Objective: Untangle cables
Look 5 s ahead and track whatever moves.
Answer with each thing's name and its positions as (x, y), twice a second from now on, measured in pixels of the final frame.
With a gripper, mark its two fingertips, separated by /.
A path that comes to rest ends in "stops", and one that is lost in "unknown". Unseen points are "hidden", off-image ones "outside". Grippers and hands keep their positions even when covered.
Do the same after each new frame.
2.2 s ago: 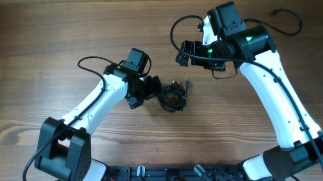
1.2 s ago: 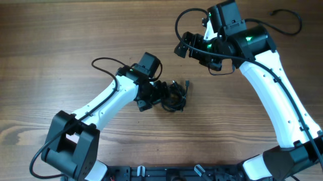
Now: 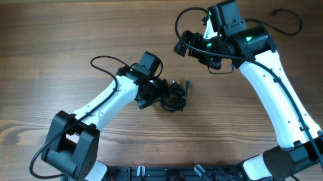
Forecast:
black cable with silver USB plug: (175, 96) (175, 96) (176, 97) (175, 98) (175, 100) (176, 102) (161, 82) (166, 79) (160, 81) (151, 78) (161, 90)
black cable with coiled end: (174, 98) (174, 98) (175, 99) (174, 100) (175, 101) (176, 103) (161, 83) (167, 80) (164, 82) (161, 80) (167, 84)
robot's left gripper: (152, 103)/(169, 95) (155, 103)/(166, 98) (162, 99)/(162, 99) (120, 91)/(130, 80) (95, 101)/(107, 79) (95, 101)/(107, 79) (105, 102)/(118, 81) (140, 92)/(155, 82) (154, 88)/(154, 88) (130, 89)/(131, 89) (126, 90)/(128, 89)
robot's right gripper: (175, 49)/(199, 59) (193, 55)/(218, 64) (189, 73)/(212, 80) (163, 101)/(184, 99) (160, 110)/(168, 106) (167, 106)/(167, 105) (155, 77)/(156, 77) (167, 71)/(167, 71) (164, 73)/(164, 73) (213, 69)/(213, 69) (213, 63)/(213, 63)

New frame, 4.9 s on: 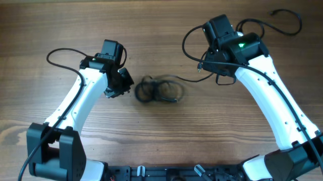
black cable with silver USB plug: (159, 90) (172, 90) (172, 90) (144, 67) (126, 70) (105, 70) (125, 78) (131, 74) (133, 75) stops
black cable with coiled end: (166, 85) (174, 78) (174, 79) (169, 68) (167, 69) (169, 73) (174, 76) (169, 85) (160, 93) stops
robot's left gripper: (124, 90)/(126, 89) (142, 91)/(158, 84) (154, 89)/(155, 88) (123, 69)/(124, 69) (85, 70)/(85, 70) (62, 77)/(62, 77) (102, 75)/(102, 75) (90, 81)/(90, 81) (105, 77)/(105, 77) stops
robot's right gripper: (217, 65)/(217, 65) (203, 50)/(203, 50) (200, 52)/(200, 53) (242, 50)/(242, 50) (277, 55)/(278, 55) (293, 59)/(294, 59) (241, 51)/(242, 51) (258, 56)/(258, 56) (201, 50)/(221, 53) (137, 79)/(152, 77) (135, 80)/(146, 79)

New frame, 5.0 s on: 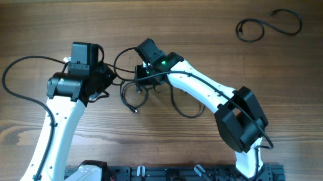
black cable with silver USB plug: (134, 75) (136, 73) (147, 58) (144, 71) (153, 72) (158, 68) (158, 70) (157, 74) (155, 66) (154, 56) (140, 58)
black cable with coiled end: (160, 93) (158, 91) (156, 75) (188, 69) (169, 75) (162, 78) (158, 85) (156, 95) (159, 95) (163, 93) (157, 96)
robot's left gripper: (106, 78)/(106, 78) (106, 78)/(106, 78) (108, 80)/(109, 80) (92, 84)/(92, 83) (100, 86)/(119, 71) (108, 74)/(125, 58) (139, 65)/(146, 43) (150, 55)/(153, 38) (156, 27)/(156, 27) (149, 37)/(149, 37) (128, 34)/(128, 34)
robot's right gripper: (135, 80)/(146, 79) (143, 73)/(143, 73) (206, 33)/(207, 33) (289, 42)/(290, 43) (226, 50)/(227, 50) (211, 61)/(212, 61) (199, 61)/(199, 61) (173, 81)/(173, 81) (199, 61)/(202, 61) (208, 54)/(229, 59) (220, 51)/(245, 58)

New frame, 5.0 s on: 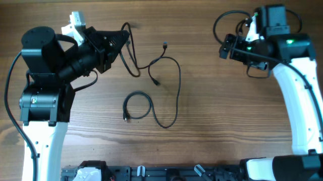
black cable with silver USB plug: (140, 58) (145, 56) (149, 57) (136, 61) (116, 75) (120, 77) (123, 73) (145, 65) (178, 51) (211, 38) (238, 50)
black cable with coiled end: (157, 96) (161, 97) (171, 92) (183, 87) (182, 91) (179, 95) (172, 102) (169, 105) stops
robot's left gripper: (128, 34)/(128, 34) (134, 29)/(134, 29) (133, 34)/(132, 34) (101, 38)/(101, 38) (102, 53)/(102, 53) (104, 52)/(104, 52) (109, 46)/(109, 46) (129, 48)/(129, 48) (140, 53)/(140, 52) (132, 71)/(144, 48) (127, 73)/(141, 52)
robot's right gripper: (220, 51)/(245, 58) (183, 73)/(200, 66) (193, 66)/(193, 66) (246, 65)/(247, 65) (234, 63)/(234, 63) (206, 82)/(207, 82) (182, 74)/(205, 77) (138, 98)/(148, 71) (140, 82)/(141, 80) (200, 36)/(200, 36) (294, 44)/(294, 45)

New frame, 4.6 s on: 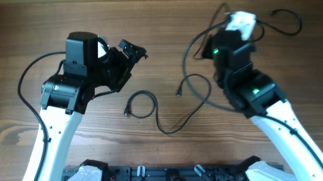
black cable with silver USB plug: (218, 35) (243, 54) (269, 73) (274, 76) (274, 76) (274, 75) (275, 72) (280, 67) (280, 67) (280, 66) (280, 60)
robot's left gripper: (131, 73)/(144, 51) (127, 75)/(141, 53) (125, 76)/(140, 54) (125, 76)/(140, 54) (125, 77)/(140, 55) (125, 77)/(140, 56) (125, 78)/(140, 56) (123, 81)/(139, 59) stops
robot's right gripper: (221, 29)/(222, 29) (305, 47)/(305, 47) (312, 59)/(321, 69) (269, 61)/(281, 77) (295, 77)/(312, 98) (296, 80)/(300, 88) (308, 64)/(308, 64) (289, 52)/(303, 70) (259, 49)/(268, 56) (249, 54)/(249, 54) (241, 51)/(259, 62)

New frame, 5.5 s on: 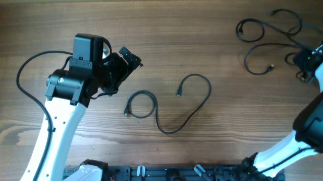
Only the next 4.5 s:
black cable with coiled end: (169, 105) (169, 105) (169, 105) (169, 105) (169, 105) (173, 106) (194, 110) (221, 115) (248, 119) (271, 124)
robot's left gripper: (122, 79)/(139, 60) (121, 81)/(139, 61) (95, 90)/(113, 69) (82, 96)/(96, 72) (82, 97)/(96, 73) stops
robot's right gripper: (301, 60)/(303, 62) (310, 22)/outside (184, 91)/(201, 94) (145, 98)/(159, 93) (146, 99)/(156, 94) (155, 101)/(155, 101) (189, 101)/(189, 101) (252, 71)/(252, 71) outside outside

